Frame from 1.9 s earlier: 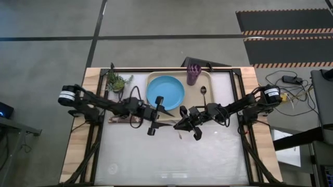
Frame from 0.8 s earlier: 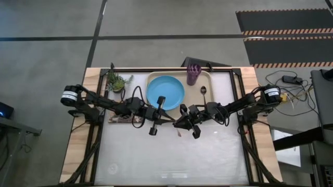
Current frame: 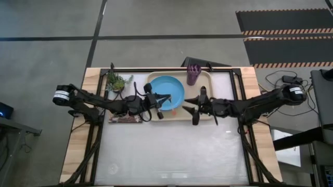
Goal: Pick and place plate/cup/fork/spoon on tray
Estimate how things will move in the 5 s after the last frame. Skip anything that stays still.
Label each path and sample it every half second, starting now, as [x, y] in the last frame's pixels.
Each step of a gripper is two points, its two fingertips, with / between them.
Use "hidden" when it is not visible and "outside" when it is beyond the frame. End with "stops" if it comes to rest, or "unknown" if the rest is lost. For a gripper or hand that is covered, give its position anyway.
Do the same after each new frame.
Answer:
fork with orange handle tip: [172, 105] [172, 105] [172, 105] [173, 104] [173, 104] [178, 105] [185, 103] [191, 101] [194, 100] stops
robot's left gripper: [170, 96]/[170, 96] [170, 96]/[170, 96] [170, 96]/[170, 96] [170, 95]/[170, 95] [170, 95]/[170, 95] [169, 96]/[169, 96] [159, 91]/[162, 99] [144, 87]/[146, 95] [136, 86]/[139, 93] stops
robot's right gripper: [183, 105]/[185, 100] [176, 109]/[179, 103] [172, 104]/[176, 99] [171, 104]/[175, 100] [173, 102]/[173, 102] [176, 103]/[176, 103] [182, 101]/[182, 101] [188, 100]/[188, 99] [190, 98]/[191, 98] [191, 102]/[193, 101] [193, 104]/[193, 104]

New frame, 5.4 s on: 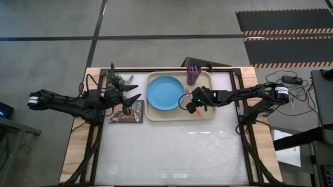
robot's right gripper: [190, 100]/[190, 100] [189, 99]/[189, 99] [193, 98]/[193, 98] [198, 105]/[198, 105] [198, 108]/[198, 108] [195, 109]/[195, 109] [198, 108]/[198, 108] [192, 103]/[192, 103] [189, 95]/[190, 95] [191, 93]/[191, 93] [191, 92]/[191, 92]

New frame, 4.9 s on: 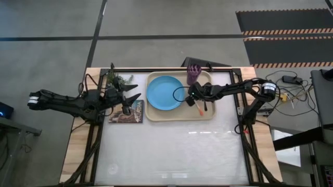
robot's right gripper: [193, 93]/[193, 93] [189, 94]/[189, 94] [192, 94]/[193, 93] [191, 93]/[191, 93] [194, 92]/[194, 92] [196, 92]/[196, 92] [193, 92]/[193, 92] [190, 106]/[190, 106] [192, 107]/[192, 107] [194, 107]/[194, 107] [201, 103]/[201, 103]

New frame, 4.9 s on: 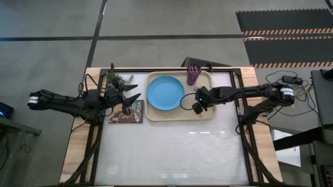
robot's left gripper: [138, 86]/[141, 93] [138, 86]/[141, 93] [138, 86]/[141, 93] [138, 86]/[141, 93] [138, 86]/[141, 93] [135, 98]/[136, 101] [126, 112]/[126, 112] [128, 113]/[128, 113] [130, 112]/[130, 112] stops
robot's right gripper: [199, 103]/[199, 103] [205, 106]/[206, 106] [203, 103]/[204, 103] [202, 107]/[202, 107] [202, 107]/[202, 107] [185, 113]/[185, 113] [192, 117]/[192, 117] [205, 114]/[205, 114] [215, 110]/[215, 110] [213, 104]/[213, 104] [213, 104]/[213, 104]

